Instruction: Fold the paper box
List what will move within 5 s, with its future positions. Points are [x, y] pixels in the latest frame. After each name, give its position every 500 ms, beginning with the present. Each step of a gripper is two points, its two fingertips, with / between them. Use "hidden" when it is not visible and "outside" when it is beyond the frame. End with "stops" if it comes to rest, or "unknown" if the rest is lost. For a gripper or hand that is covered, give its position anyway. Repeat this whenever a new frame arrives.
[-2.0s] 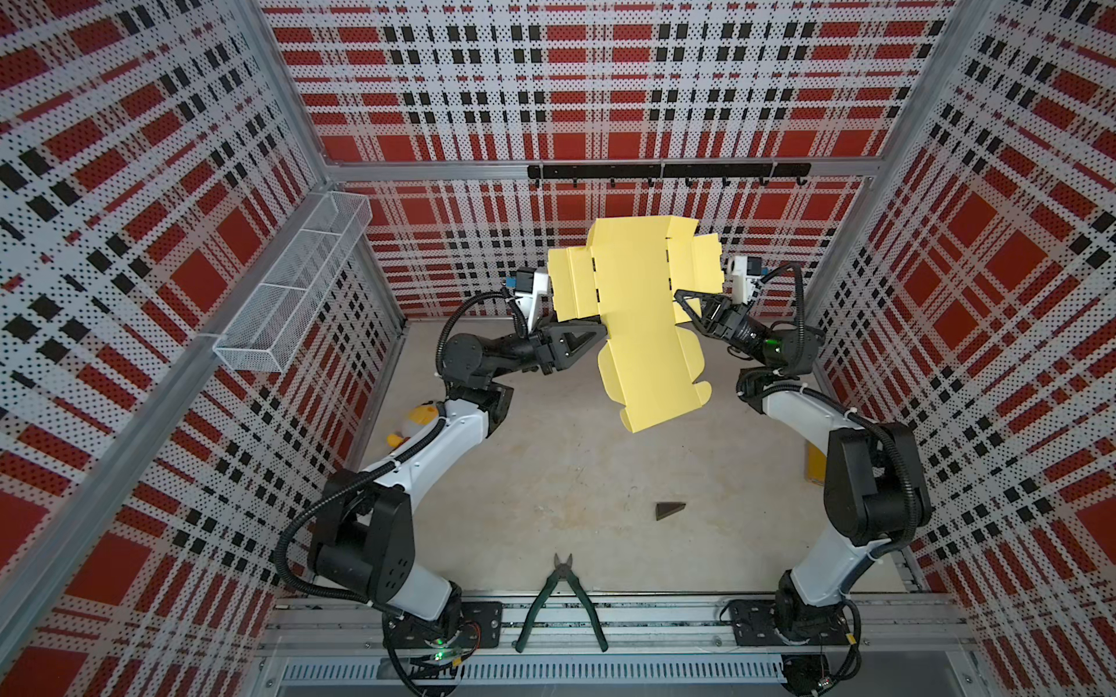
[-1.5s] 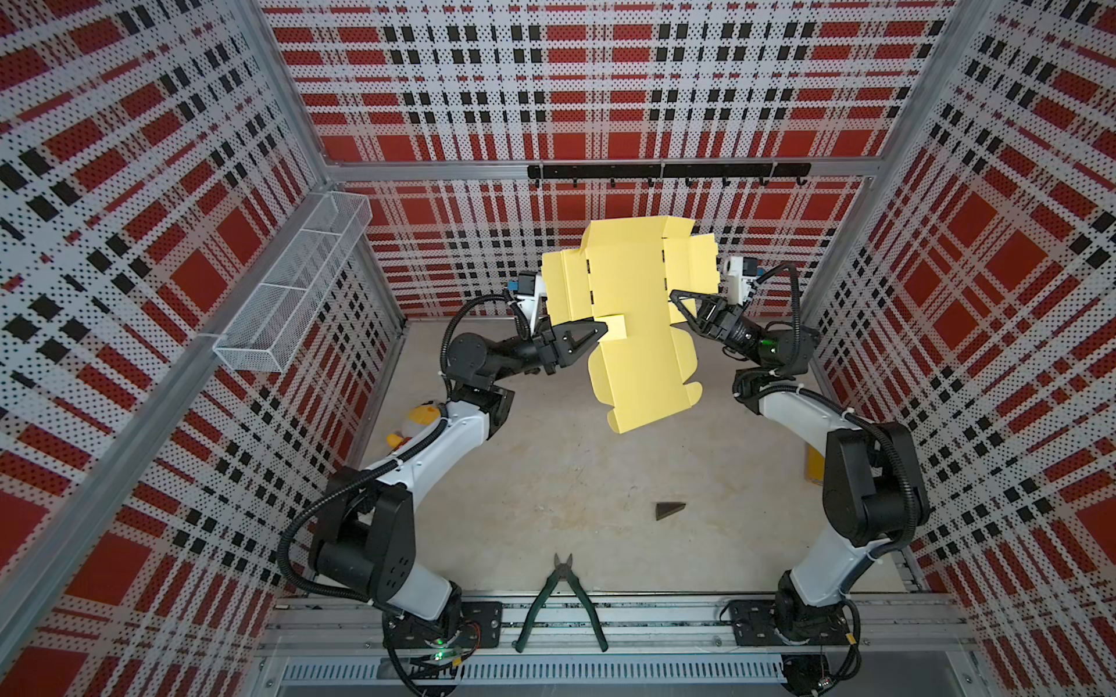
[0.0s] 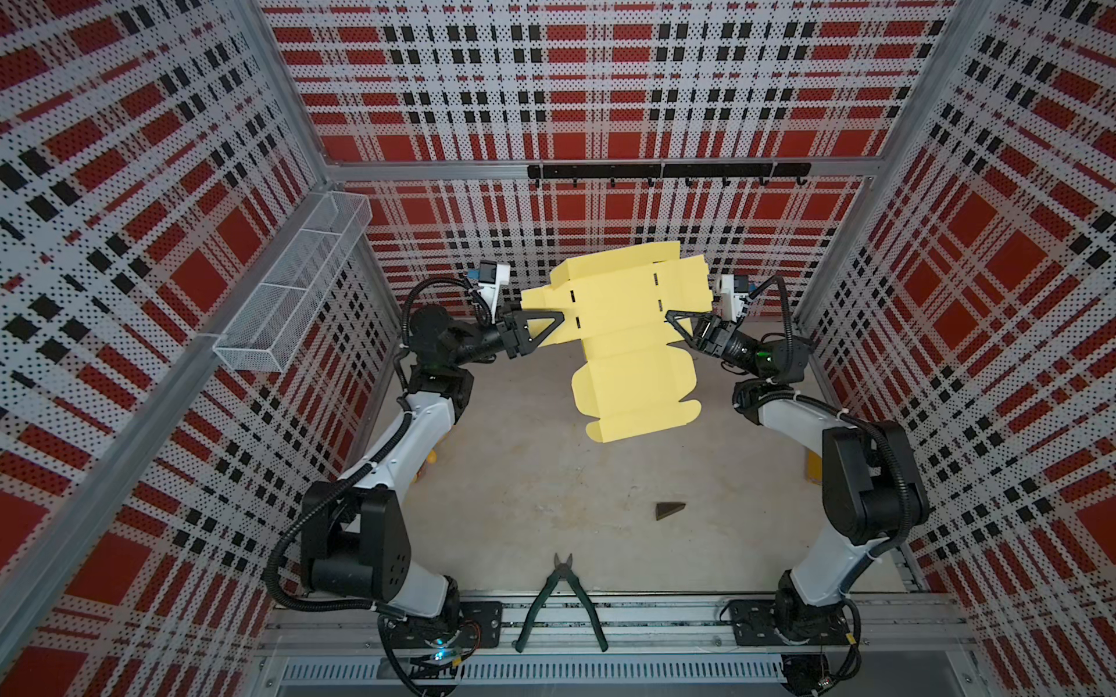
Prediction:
yellow paper box: [624, 338] [623, 336] [579, 369] [584, 408] [584, 406] [586, 404] [584, 403] [584, 404] [584, 409] [597, 412] [606, 423]
robot's left gripper: [555, 308]/[560, 316] [555, 316]/[556, 316] [546, 334]/[547, 335] [553, 361]/[553, 362] [553, 363]/[553, 364] [553, 363]/[553, 364] [552, 364]/[552, 364] [552, 365]/[552, 365] [552, 365]/[552, 365] [535, 351]/[542, 368] [497, 353]/[508, 369]
robot's right gripper: [669, 314]/[669, 314] [666, 315]/[664, 316] [696, 349]/[693, 357] [621, 358]/[632, 345] [613, 385]/[620, 370] [618, 365]/[622, 353] [617, 363]/[621, 351] [618, 362]/[622, 349] [621, 363]/[623, 354] [627, 364]/[627, 364] [613, 371]/[613, 371]

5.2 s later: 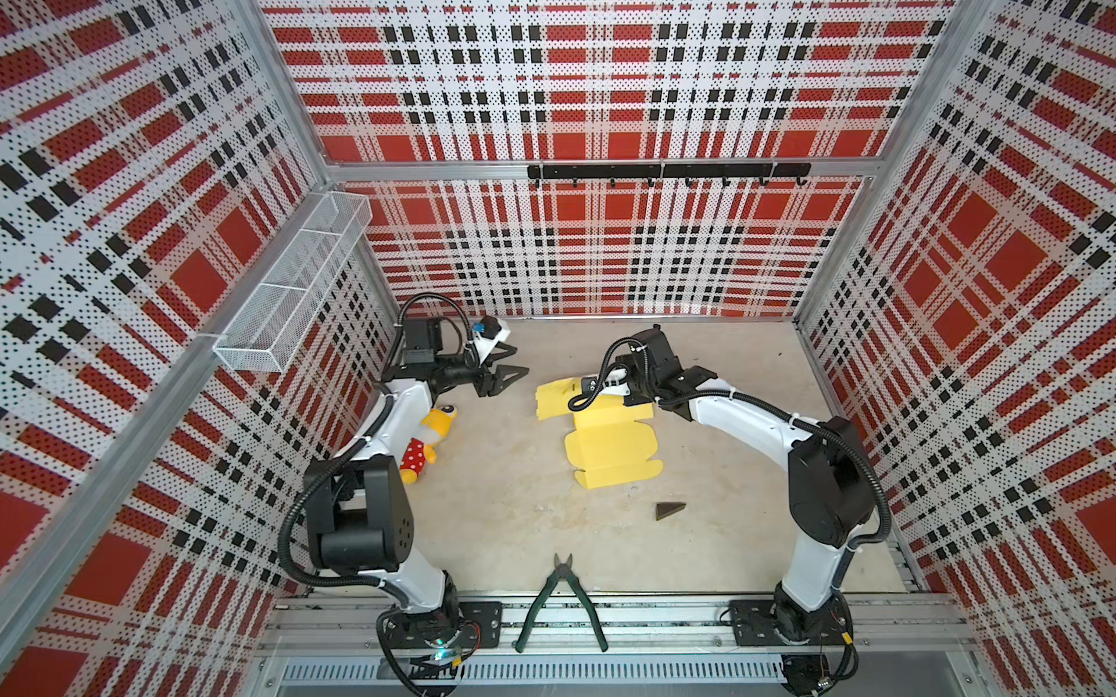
robot's left gripper: [515, 351]/[525, 371] [523, 390]/[529, 412] [529, 395]/[530, 421] [537, 399]/[533, 423] [545, 413]/[543, 429] [548, 415]/[548, 417] stops
robot's right gripper: [616, 374]/[616, 374] [613, 394]/[613, 394] [611, 388]/[611, 388] [597, 398]/[597, 398] [600, 402]/[600, 402] [605, 413]/[604, 406] [602, 430]/[604, 413] [604, 381]/[625, 362] [607, 405]/[616, 423] [599, 399]/[601, 413] [604, 403]/[604, 406]

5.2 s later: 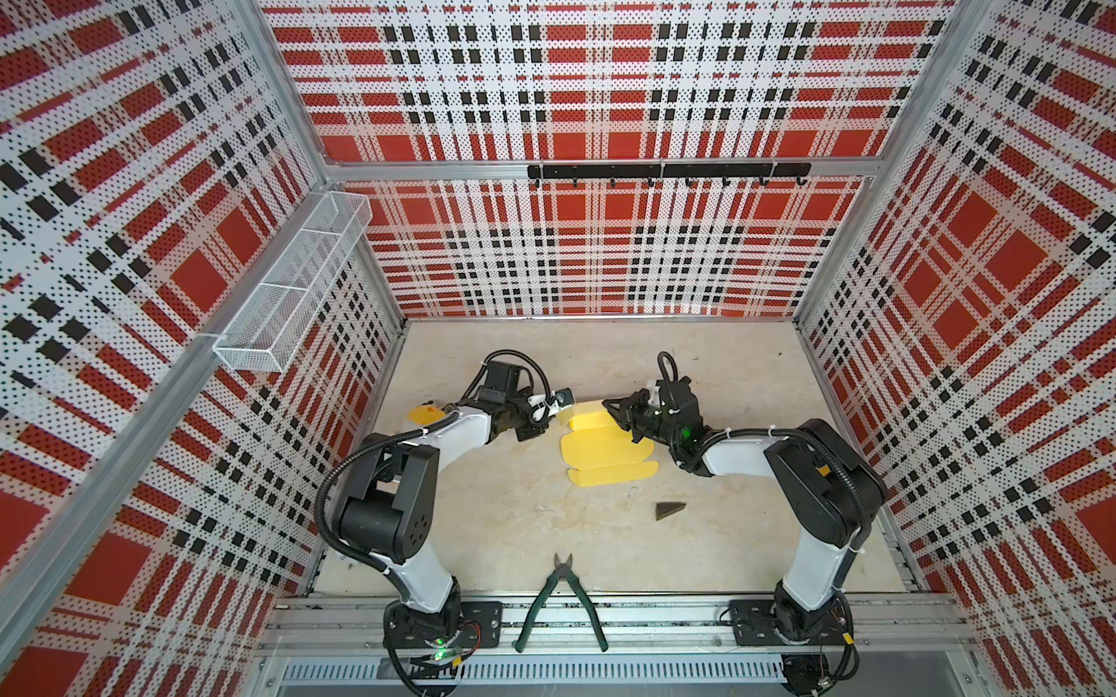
yellow paper box: [605, 441] [617, 423] [628, 432] [629, 432] [632, 428] [636, 426] [640, 424] [642, 421] [643, 417] stops
robot's left gripper: [553, 411]/[554, 417] [549, 392]/[551, 411] [550, 401]/[546, 421] [571, 415]/[565, 434] [573, 416]/[568, 434] [582, 435]/[578, 453] [587, 422]/[587, 442] [590, 417]/[593, 432] [593, 416]/[599, 428] [595, 410]/[601, 419] [595, 402]/[604, 413]
robot's right gripper: [605, 402]/[605, 402] [615, 387]/[615, 387] [621, 397]/[621, 397] [615, 393]/[616, 395] [615, 392]/[615, 392] [616, 390]/[616, 391] [617, 391]/[617, 391] [619, 388]/[619, 389] [623, 388]/[623, 388] [623, 381]/[623, 381] [622, 378]/[622, 378]

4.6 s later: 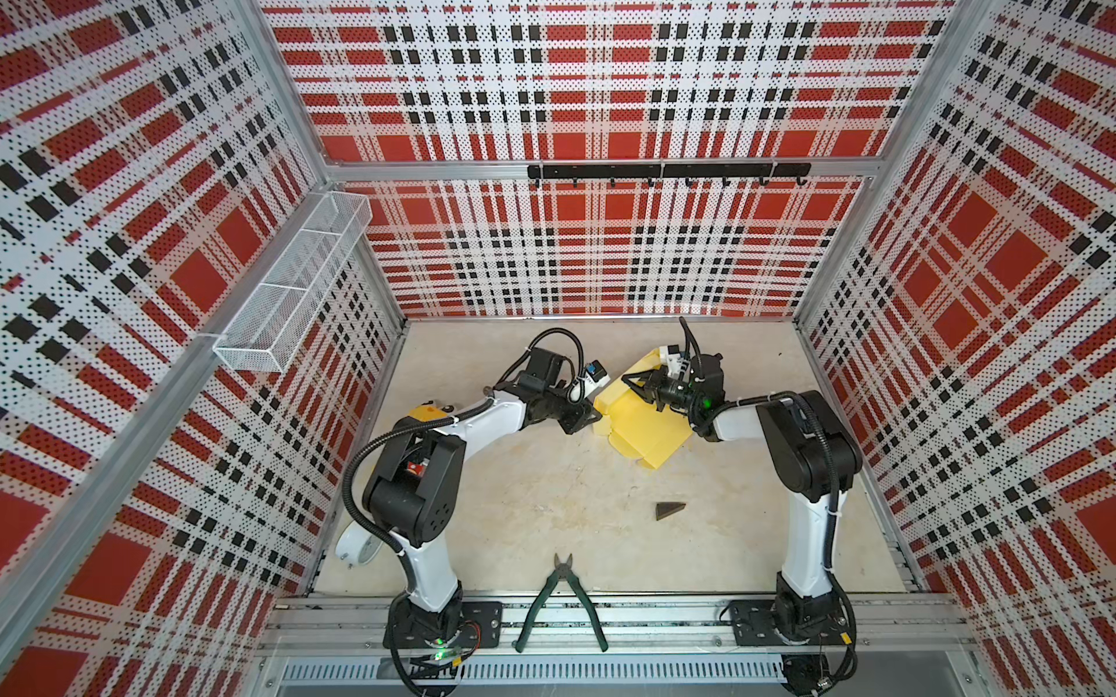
robot's left gripper: [595, 407]/[602, 418] [595, 401]/[604, 413] [598, 402]/[606, 412] [599, 395]/[608, 408] [571, 369]/[582, 387] [583, 402]/[587, 425] [589, 413]/[594, 436] [596, 414]/[602, 434] [602, 406]/[609, 422] [609, 422]/[618, 437] [617, 429]/[628, 445]

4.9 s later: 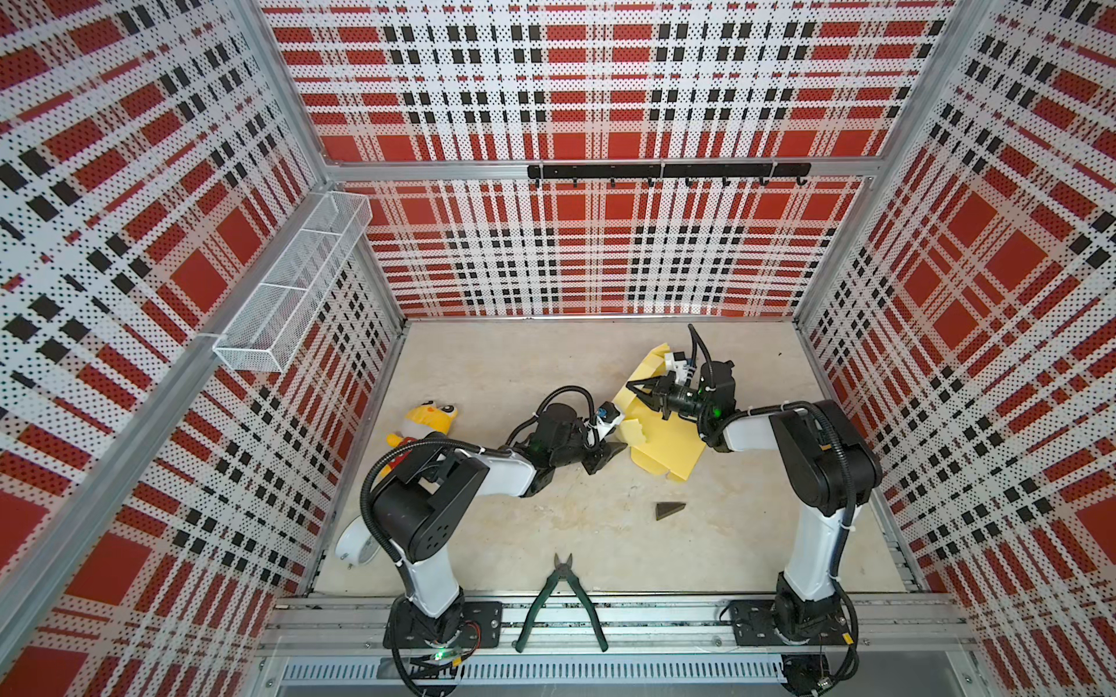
yellow paper box: [659, 420] [659, 415] [661, 421] [662, 426] [664, 432] [666, 435] [669, 437] [664, 444] [656, 454] [650, 459] [647, 459]
robot's right gripper: [626, 386]/[626, 386] [631, 384]/[631, 385] [637, 392]/[637, 392] [642, 398]/[642, 398] [639, 403]/[639, 403] [643, 405]/[643, 405] [644, 408]/[644, 408] [644, 409]/[644, 410] [632, 421]/[632, 421] [627, 426]/[627, 426] [621, 422]/[621, 422]

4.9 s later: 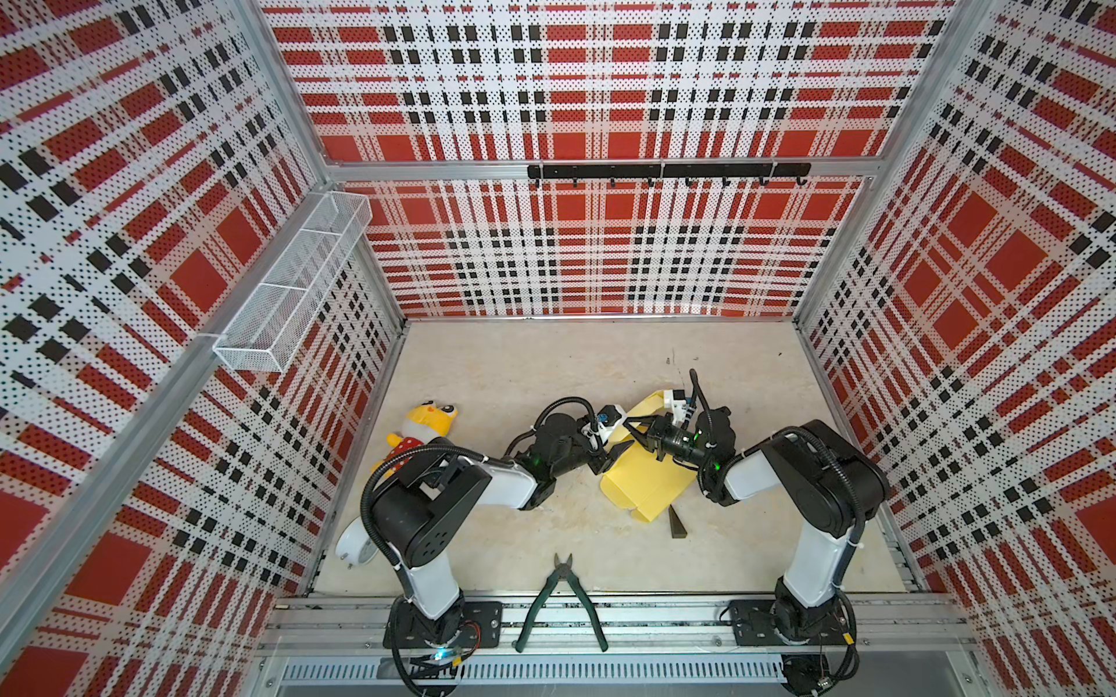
yellow paper box: [647, 460] [645, 455] [635, 444] [625, 425] [623, 422] [623, 426] stops
robot's left gripper: [615, 420]/[630, 440] [613, 418]/[626, 433] [605, 405]/[619, 419] [590, 384]/[605, 391] [595, 391]/[610, 398] [597, 392]/[611, 399] [600, 395]/[614, 403] [599, 400]/[614, 407] [599, 409]/[614, 415] [600, 411]/[615, 415] [591, 404]/[609, 407]
robot's right gripper: [622, 423]/[622, 423] [622, 416]/[622, 417] [631, 402]/[634, 412] [609, 437]/[624, 434] [592, 434]/[605, 429] [586, 433]/[598, 428] [593, 439]/[605, 434] [584, 443]/[597, 437] [587, 446]/[596, 441] [585, 446]/[592, 441] [585, 438]/[586, 436]

